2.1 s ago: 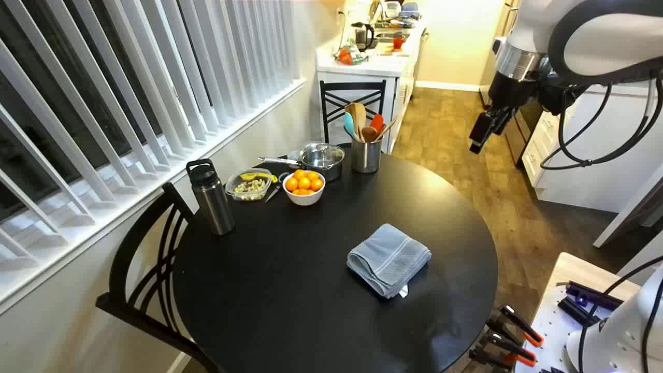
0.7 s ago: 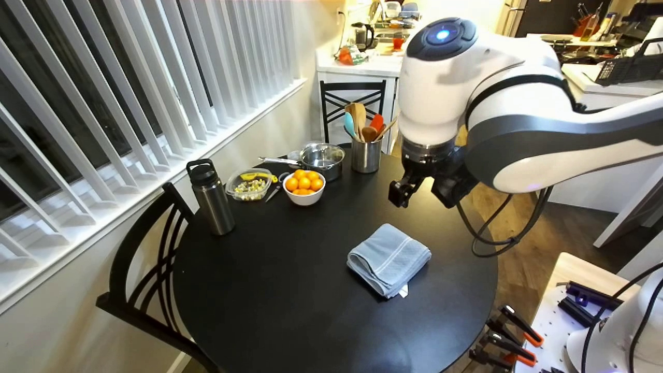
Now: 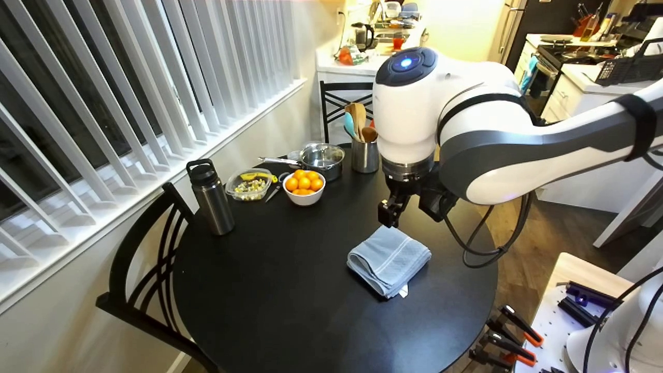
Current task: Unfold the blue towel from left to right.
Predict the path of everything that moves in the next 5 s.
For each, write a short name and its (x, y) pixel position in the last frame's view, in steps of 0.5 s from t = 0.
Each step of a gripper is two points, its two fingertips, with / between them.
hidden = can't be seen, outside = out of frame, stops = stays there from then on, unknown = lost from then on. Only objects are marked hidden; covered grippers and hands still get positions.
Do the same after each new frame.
gripper: (418, 194)/(394, 222) (409, 238)/(388, 271) (398, 278)/(381, 309) (385, 278)/(369, 307) (382, 263)/(366, 289) (379, 258)/(365, 282) (378, 263)/(372, 275) (373, 269)/(371, 272) (370, 258)/(368, 262) (371, 250)/(369, 253) (366, 272)/(365, 276)

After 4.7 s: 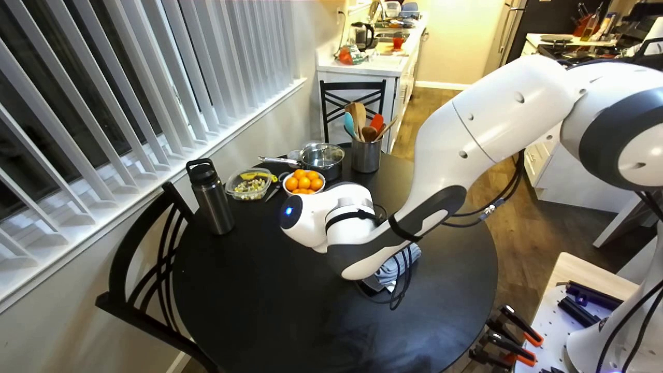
gripper: (369, 256)/(367, 260) (365, 275)/(362, 283) (363, 269)/(355, 292) (361, 264)/(352, 292) (360, 268)/(355, 281) (358, 272)/(357, 275) (360, 267)/(358, 269) (363, 267)/(362, 270) (362, 281)/(360, 285) stops

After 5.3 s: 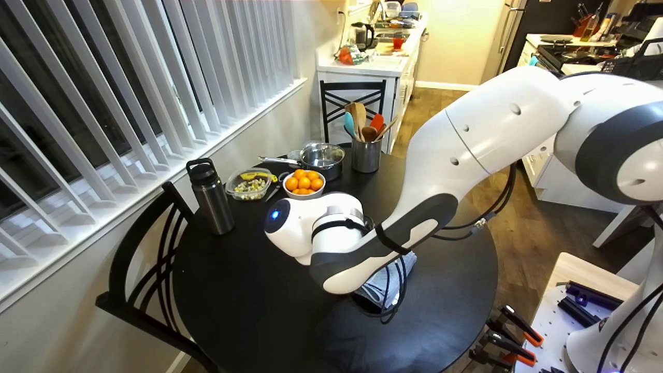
gripper: (355, 279)/(354, 281) (358, 270)/(357, 272) (358, 283)/(357, 285) (353, 293)/(353, 296) (352, 291)/(350, 297) (350, 290)/(349, 292) (354, 279)/(353, 281) (355, 279)/(354, 281) (360, 275)/(359, 277) (374, 255)/(373, 257) (393, 230)/(392, 231)

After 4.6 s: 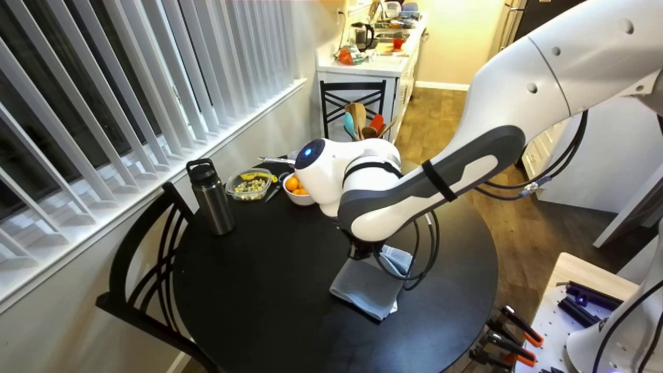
blue towel: (372, 279) (376, 273) (381, 267) (384, 261) (386, 255) (387, 250) stops
gripper: (378, 251)/(377, 253) (395, 225)/(394, 227) (409, 219)/(408, 221) (426, 216)/(425, 218) (421, 198)/(420, 200) (414, 187)/(413, 189) (400, 196)/(400, 197) (402, 205)/(402, 207) (418, 202)/(418, 203) (416, 196)/(416, 197) (419, 194)/(419, 195)

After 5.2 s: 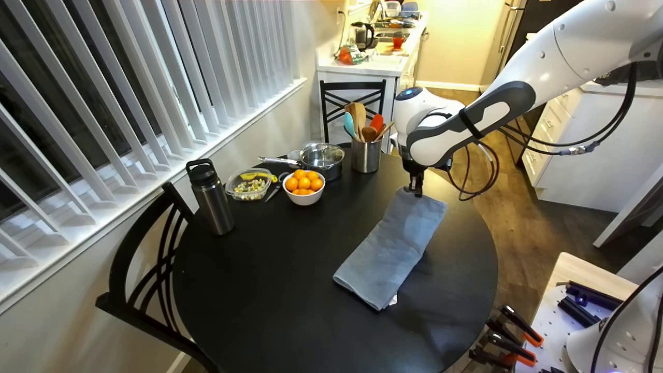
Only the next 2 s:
gripper: (419, 194)/(419, 196) (421, 189)/(420, 190) (415, 181)/(412, 189) (407, 168)/(402, 185) (397, 167)/(387, 183)

